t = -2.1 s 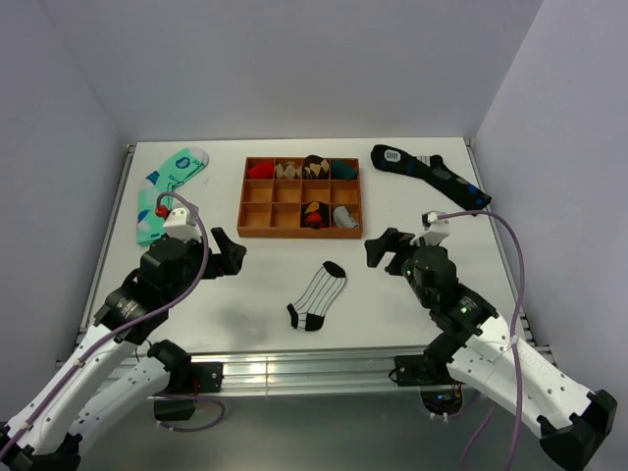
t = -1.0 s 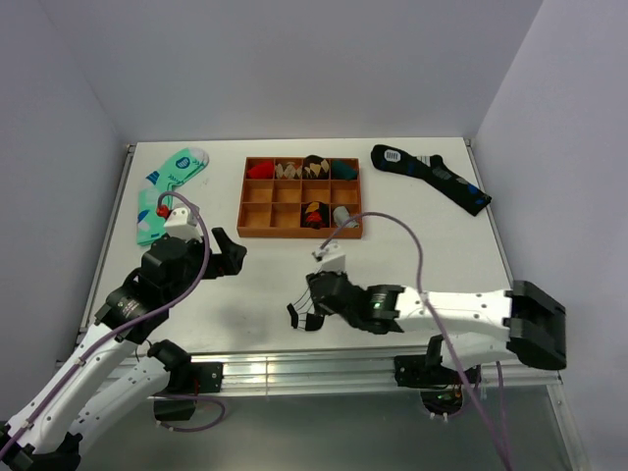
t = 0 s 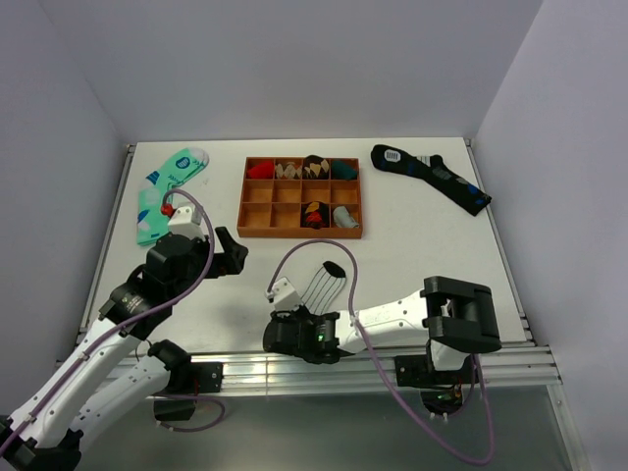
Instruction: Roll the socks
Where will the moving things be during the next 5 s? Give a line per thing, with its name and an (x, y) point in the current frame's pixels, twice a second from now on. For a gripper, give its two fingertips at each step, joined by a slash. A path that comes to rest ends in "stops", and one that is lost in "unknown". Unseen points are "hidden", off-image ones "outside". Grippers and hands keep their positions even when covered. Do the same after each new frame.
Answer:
white sock with black stripes: (317, 297) (318, 297) (318, 296) (320, 296) (329, 298) (330, 303) (331, 307) (333, 308) (333, 309) (329, 308) (315, 306)
robot's left gripper: (212, 251)/(245, 249) (213, 251)/(246, 249) (213, 252)/(246, 249) (216, 253)/(249, 251) (240, 257)/(269, 253) (274, 289)/(296, 290) (295, 286)/(315, 290) (311, 283)/(332, 290) (323, 274)/(337, 278) (329, 274)/(329, 274) (291, 271)/(291, 271)
robot's right gripper: (290, 323)/(298, 318) (290, 325)/(298, 319) (290, 324)/(299, 319) (297, 321)/(302, 318) (312, 325)/(314, 324) (321, 332)/(322, 331) (322, 336)/(323, 335) (328, 339)/(328, 339) (328, 339)/(329, 339) (328, 339)/(329, 339) (320, 336)/(320, 336)

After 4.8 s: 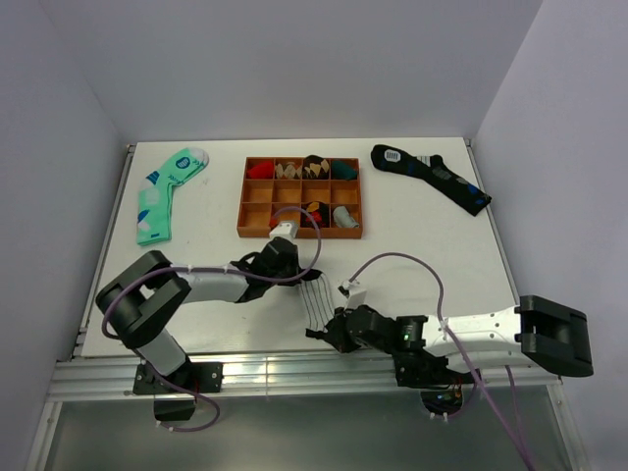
white sock with black stripes: (320, 306) (305, 304) (306, 306) (307, 306) (308, 304) (308, 304) (307, 305) (305, 305) (300, 304) stops
robot's left gripper: (301, 271)/(301, 271) (285, 271)/(285, 271) (268, 268)/(284, 266) (294, 289)/(296, 290) (310, 309)/(310, 309) (310, 318)/(310, 318) (313, 323)/(313, 323) (313, 324)/(313, 324) (299, 311)/(307, 315) (306, 329)/(314, 334) (305, 317)/(314, 323)
robot's right gripper: (325, 338)/(326, 338) (313, 333)/(313, 333) (311, 337)/(312, 337) (312, 337)/(313, 337) (311, 333)/(311, 333) (311, 329)/(311, 329) (318, 323)/(318, 323) (317, 319)/(317, 319) (313, 317)/(313, 317) stops

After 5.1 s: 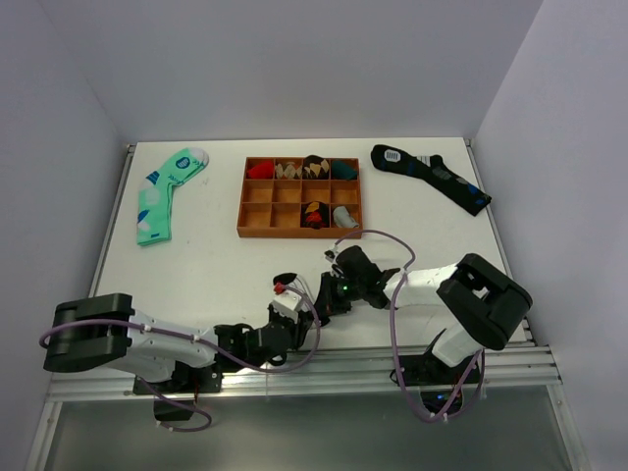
white sock with black stripes: (299, 299) (299, 298) (299, 298) (299, 297) (299, 297) (299, 297) (303, 294) (306, 293) (309, 293) (311, 292) (315, 292)
robot's left gripper: (303, 315)/(312, 320) (302, 313)/(311, 318) (306, 325)/(312, 329) (301, 312)/(306, 315) (300, 312)/(304, 314) (297, 310)/(299, 311) (302, 308)/(302, 308) (307, 310)/(307, 310) (312, 309)/(312, 309) stops
robot's right gripper: (312, 314)/(312, 315) (310, 314)/(310, 314) (309, 313)/(309, 314) (308, 313)/(309, 313) (308, 314)/(308, 314) (307, 313)/(307, 313) (309, 313)/(309, 313) (315, 309)/(318, 309) (320, 306)/(327, 306) (317, 309)/(325, 308) (312, 313)/(320, 313)

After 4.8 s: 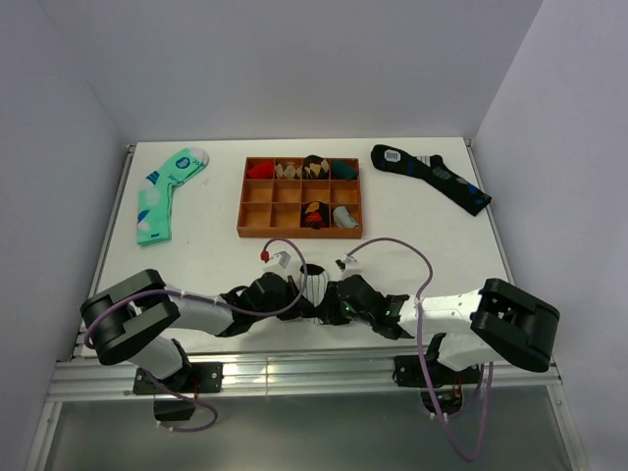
white sock with black stripes: (314, 292) (316, 291) (318, 290) (318, 286) (318, 284) (316, 282) (311, 279) (308, 278) stops
robot's left gripper: (311, 307)/(311, 307) (312, 305)/(312, 305) (313, 304)/(313, 304) (314, 301)/(314, 301) (313, 300)/(313, 300) (312, 299)/(312, 299) (306, 294)/(306, 294) stops
robot's right gripper: (315, 313)/(318, 313) (319, 311)/(331, 310) (319, 309)/(330, 304) (307, 319)/(319, 309) (309, 318)/(319, 304) (316, 321)/(324, 307) (303, 308)/(313, 295) (309, 308)/(321, 298) (312, 305)/(325, 299) (306, 309)/(317, 301) (300, 299)/(309, 289)

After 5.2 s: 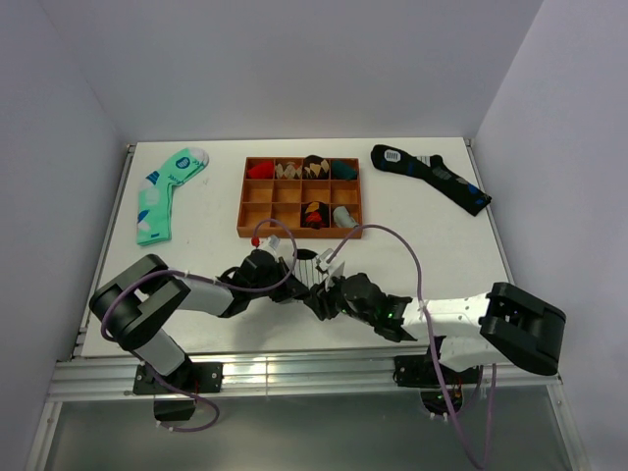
white sock with black stripes: (307, 276) (307, 275) (306, 272) (304, 268) (302, 266) (300, 267) (294, 277) (289, 288) (295, 289) stops
robot's left gripper: (304, 292)/(304, 292) (304, 292)/(304, 292) (304, 290)/(304, 290) (299, 282)/(299, 282) (297, 281)/(297, 281) (297, 282)/(297, 282) (290, 293)/(290, 293) (279, 303)/(283, 301) (272, 299)/(279, 298) (286, 306)/(297, 310) (299, 299)/(319, 311)
robot's right gripper: (304, 300)/(313, 290) (305, 299)/(313, 291) (307, 298)/(316, 290) (304, 297)/(314, 289) (304, 293)/(311, 286) (305, 290)/(307, 288) (304, 302)/(305, 301) (308, 305)/(310, 305) (314, 308)/(316, 307) stops

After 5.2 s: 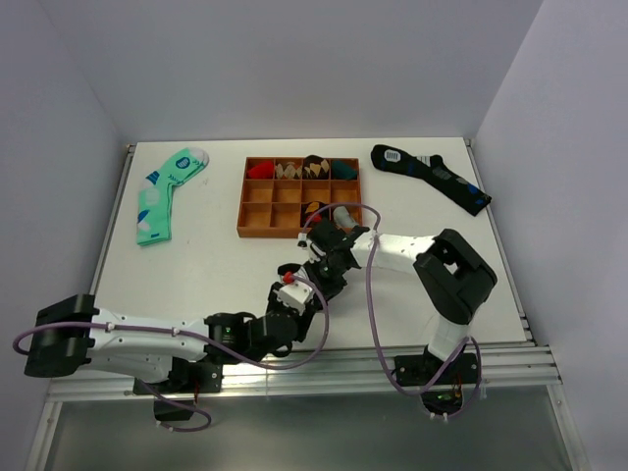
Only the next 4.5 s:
robot's left gripper: (294, 299)/(313, 312) (295, 305)/(311, 319) (298, 303)/(313, 316) (302, 298)/(316, 312) (302, 296)/(316, 310) (304, 300)/(316, 312) (307, 303)/(311, 306) (311, 307)/(311, 307) (309, 296)/(318, 302) (316, 294)/(320, 297)

